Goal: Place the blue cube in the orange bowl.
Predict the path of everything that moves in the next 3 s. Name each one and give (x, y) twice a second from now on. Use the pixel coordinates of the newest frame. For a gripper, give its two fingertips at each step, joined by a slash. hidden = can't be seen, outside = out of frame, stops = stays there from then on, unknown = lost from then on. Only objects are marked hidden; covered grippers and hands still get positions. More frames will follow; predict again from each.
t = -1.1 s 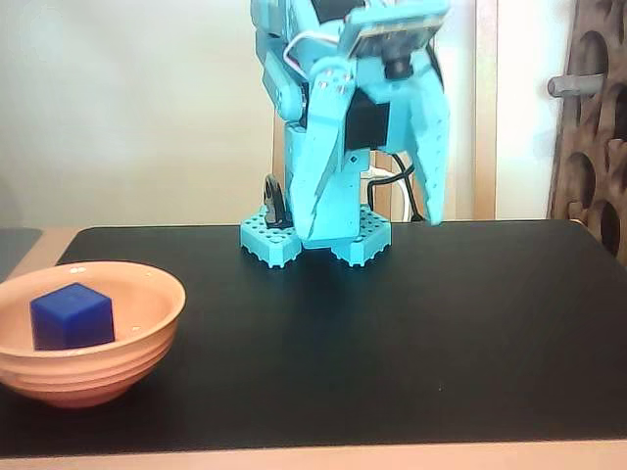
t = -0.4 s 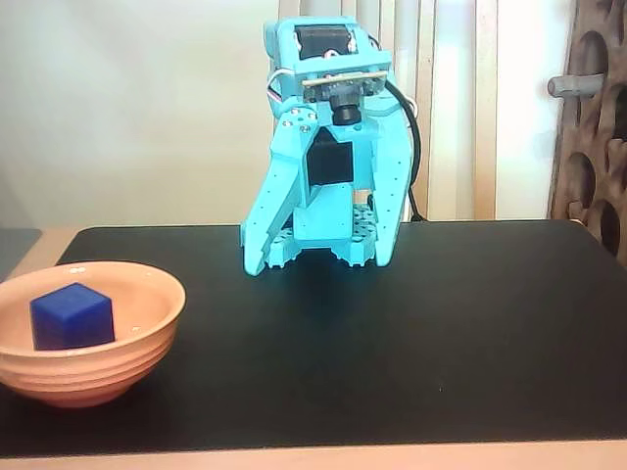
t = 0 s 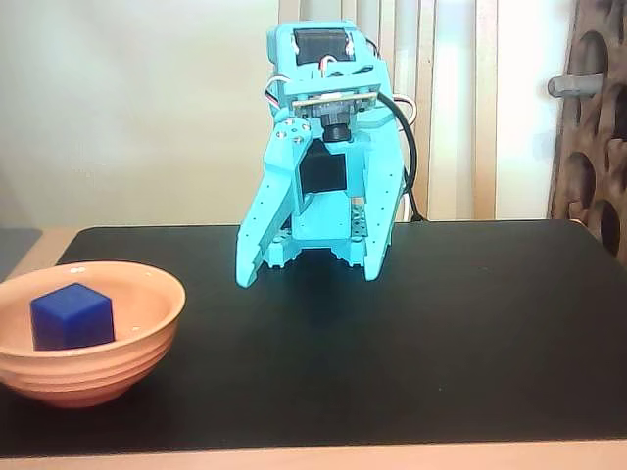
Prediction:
gripper: (367, 279)/(251, 294) (357, 300)/(249, 311) (351, 313)/(250, 321) (347, 323)/(280, 326) (346, 321)/(328, 322) (345, 319)/(345, 319) (345, 319)/(345, 319)

